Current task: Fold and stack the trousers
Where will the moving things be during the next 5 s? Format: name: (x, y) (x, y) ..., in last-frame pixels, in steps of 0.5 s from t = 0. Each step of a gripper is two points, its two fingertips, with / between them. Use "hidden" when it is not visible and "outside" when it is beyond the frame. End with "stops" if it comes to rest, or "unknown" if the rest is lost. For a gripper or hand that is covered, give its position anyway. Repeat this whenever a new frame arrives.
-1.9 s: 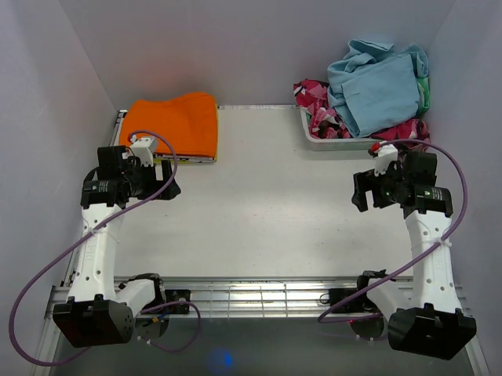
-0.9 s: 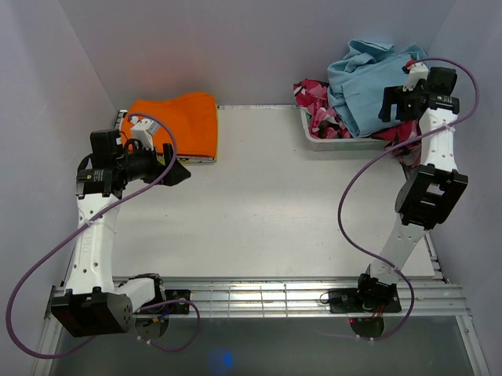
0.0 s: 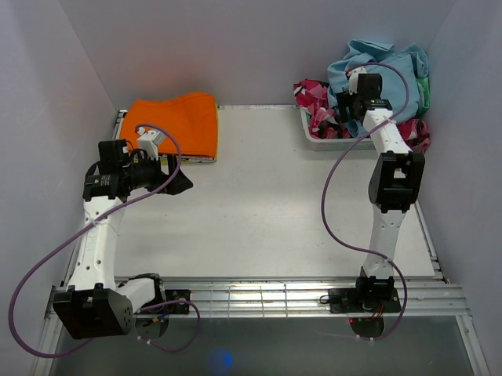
light blue trousers: (378, 87) (377, 85) (381, 71) (392, 82) (363, 108) (325, 122) (319, 120) (324, 115) (324, 112) (313, 113) (298, 94)
robot's left gripper: (173, 180)/(192, 184) (171, 180)/(191, 184) (164, 180)/(186, 182) (162, 170)/(185, 172) (164, 155)/(186, 158) (192, 156)/(203, 168) (240, 153)/(248, 168) (262, 134)/(277, 147) (254, 123)/(274, 132) (256, 126)/(257, 127) (253, 84)/(255, 86)
robot's right gripper: (348, 116)/(371, 110) (368, 108)/(370, 107) (412, 46)/(416, 45) (470, 0)/outside (361, 62)/(364, 61) (252, 126)/(254, 124) (237, 115)/(238, 114) (237, 113)/(239, 112) (242, 108)/(244, 108) (292, 85)/(302, 86) (347, 111)/(370, 97)

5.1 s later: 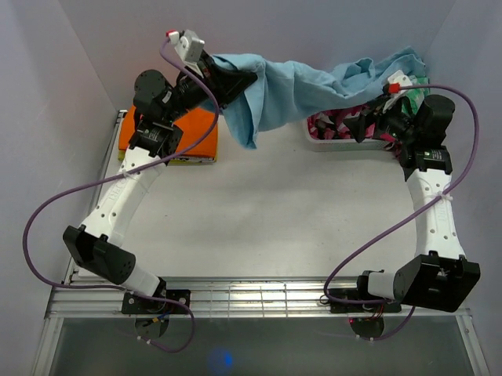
light blue trousers: (296, 88) (281, 60) (268, 55) (274, 59) (236, 63) (203, 157) (208, 181) (206, 182) stops
robot's left gripper: (254, 71)/(255, 73) (252, 15)/(254, 18) (243, 16)/(245, 20) (233, 34)/(235, 37) outside (219, 91)/(221, 94) (205, 138)/(207, 140) (192, 132)/(195, 133) (183, 133)/(186, 134) (183, 137)/(186, 138) (174, 135)/(178, 136)
robot's right gripper: (345, 118)/(367, 103) (312, 142)/(331, 128) (295, 72)/(316, 68) outside (318, 89)/(345, 64) (280, 166)/(293, 141) (283, 148)/(286, 145) (309, 162)/(311, 161) (283, 139)/(295, 128) (232, 159)/(246, 145) (238, 165)/(239, 164)

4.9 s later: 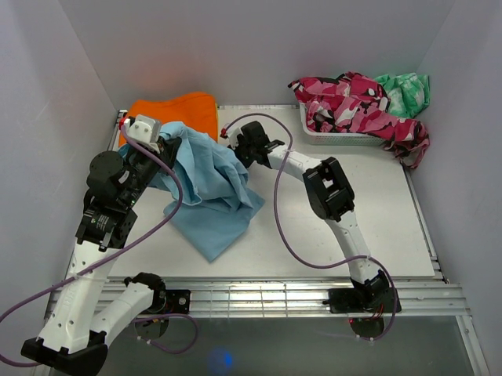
light blue trousers: (202, 186) (213, 176) (197, 185) (191, 186) (187, 188) (210, 197) (239, 207) (263, 217) (257, 220) (260, 220) (262, 220)
robot's left gripper: (176, 135)/(179, 137) (172, 131)/(175, 132) (169, 131)/(172, 132) (166, 134)/(170, 135) (169, 137)/(172, 138) (166, 142)/(169, 143) (160, 163)/(163, 164) (154, 192)/(166, 196) (152, 178)/(171, 186) (158, 220)/(169, 236) (157, 240)/(164, 257)
robot's right gripper: (236, 163)/(237, 162) (266, 160)/(267, 159) (257, 222)/(258, 222) (243, 204)/(243, 204) (229, 222)/(230, 223) (270, 208)/(272, 207) (361, 209)/(363, 209) (393, 212)/(395, 211) (376, 190)/(378, 190) (365, 209)/(382, 194) (341, 258)/(343, 237)

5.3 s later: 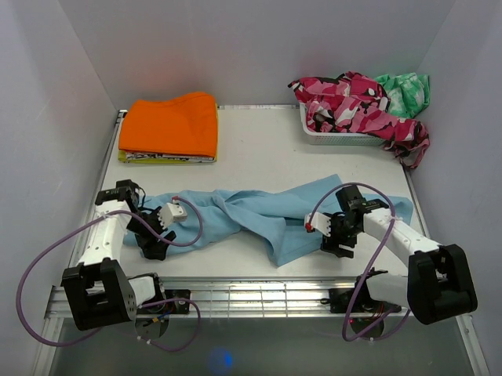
light blue trousers: (263, 219) (264, 220) (266, 222) (270, 231) (269, 232) (268, 226) (267, 214) (280, 211) (278, 233) stops
robot's left gripper: (158, 241)/(164, 258) (160, 242)/(166, 256) (163, 247)/(167, 261) (162, 249)/(162, 249) (155, 188)/(167, 205) (159, 199)/(167, 206) (162, 173)/(162, 173) (163, 224)/(165, 231) (158, 192)/(170, 212) (160, 221)/(171, 239) (164, 225)/(168, 230)
robot's right gripper: (338, 255)/(339, 235) (338, 235)/(338, 235) (344, 196)/(344, 196) (359, 172)/(359, 172) (345, 218)/(356, 196) (348, 226)/(356, 210) (355, 180)/(355, 180) (368, 231)/(369, 228) (365, 216)/(371, 193) (341, 222)/(346, 203) (340, 220)/(340, 220)

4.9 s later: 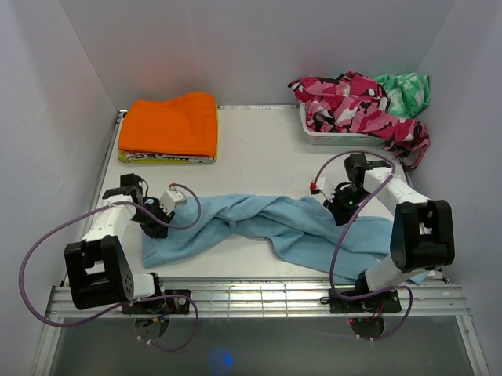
light blue trousers: (278, 233) (278, 233) (278, 234) (274, 233) (268, 230) (263, 228) (263, 226) (272, 225) stops
robot's left gripper: (165, 234)/(167, 236) (152, 190)/(164, 203) (144, 202)/(158, 211) (150, 208)/(156, 213) (143, 203)/(143, 203) (137, 190)/(137, 190) (137, 185)/(137, 185) (133, 189)/(146, 195) (133, 210)/(146, 219) (127, 179)/(142, 184) (144, 186)/(158, 188)
robot's right gripper: (338, 224)/(338, 224) (352, 234)/(352, 228) (381, 214)/(387, 197) (379, 236)/(383, 224) (402, 202)/(402, 202) (369, 226)/(377, 209) (368, 219)/(368, 219) (391, 197)/(391, 197) (404, 163)/(404, 163) (392, 195)/(392, 195) (394, 202)/(395, 202)

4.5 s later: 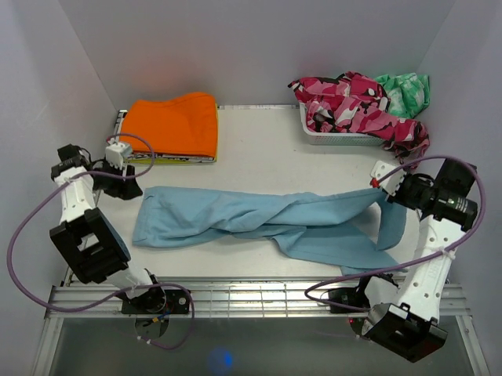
light blue trousers: (271, 224) (271, 224) (271, 225) (265, 199) (255, 222) (251, 224) (254, 220) (260, 214) (265, 208) (258, 199) (260, 197)
robot's left gripper: (130, 187)/(143, 193) (143, 185)/(157, 187) (151, 193)/(154, 193) (125, 159)/(125, 159) (117, 179)/(117, 179) (97, 189)/(97, 189) (100, 186)/(100, 186) (101, 186)/(101, 186) (95, 177)/(95, 177) (94, 152)/(94, 152) (95, 150)/(116, 147)
robot's right gripper: (395, 186)/(395, 186) (394, 202)/(394, 202) (398, 199)/(398, 199) (420, 181)/(420, 181) (393, 234)/(400, 220) (391, 239)/(403, 215) (382, 215)/(394, 206) (388, 228)/(388, 228) (427, 192)/(428, 191) (420, 167)/(421, 167) (394, 164)/(415, 152)

